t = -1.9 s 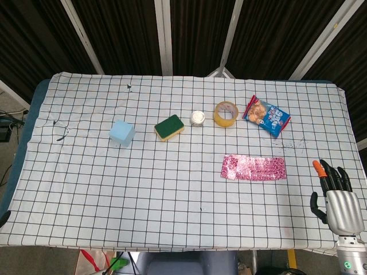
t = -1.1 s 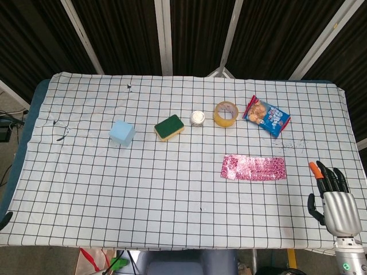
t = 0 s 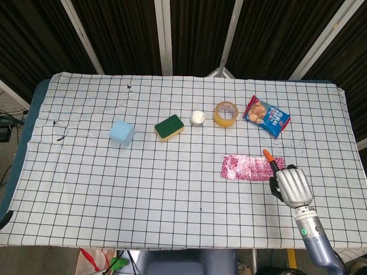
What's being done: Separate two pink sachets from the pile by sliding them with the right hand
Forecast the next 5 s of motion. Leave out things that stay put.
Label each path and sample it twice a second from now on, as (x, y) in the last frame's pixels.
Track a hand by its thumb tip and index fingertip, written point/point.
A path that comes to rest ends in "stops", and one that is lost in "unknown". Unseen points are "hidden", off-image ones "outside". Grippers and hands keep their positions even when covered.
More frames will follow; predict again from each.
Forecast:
pink glitter sachet: (229, 167) (229, 167) (229, 167) (229, 167) (229, 167) (229, 167) (225, 168) (218, 168) (214, 168) stops
right robot hand: (272, 178)/(265, 151) (259, 179)/(249, 156) (246, 181)/(235, 160) (240, 182)/(229, 162) (240, 183)/(230, 164) (240, 183)/(230, 167) (235, 184)/(226, 167) (225, 183)/(216, 166) (218, 180)/(208, 163) (225, 177)/(215, 159) (233, 177)/(224, 159)

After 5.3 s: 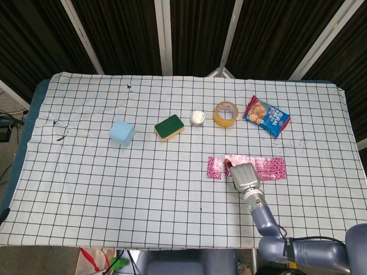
pink glitter sachet: (232, 166) (234, 166) (234, 170) (233, 174) (233, 175) (233, 175) (233, 176) (231, 179) (228, 186) (228, 194) (228, 198)
right robot hand: (235, 177)/(227, 160) (237, 179)/(228, 162) (238, 183)/(229, 165) (237, 187)/(229, 169) (237, 187)/(228, 169) (239, 187)/(230, 169) (241, 189)/(233, 171) (241, 193)/(232, 175) (239, 200)/(229, 182) (239, 208)/(228, 191) (241, 209)/(230, 191)

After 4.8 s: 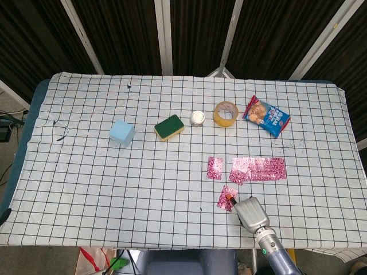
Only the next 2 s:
right robot hand: (239, 213)/(228, 195) (244, 203)/(233, 183) (274, 190)/(267, 163) (315, 195)/(316, 165) (334, 201)/(337, 170)

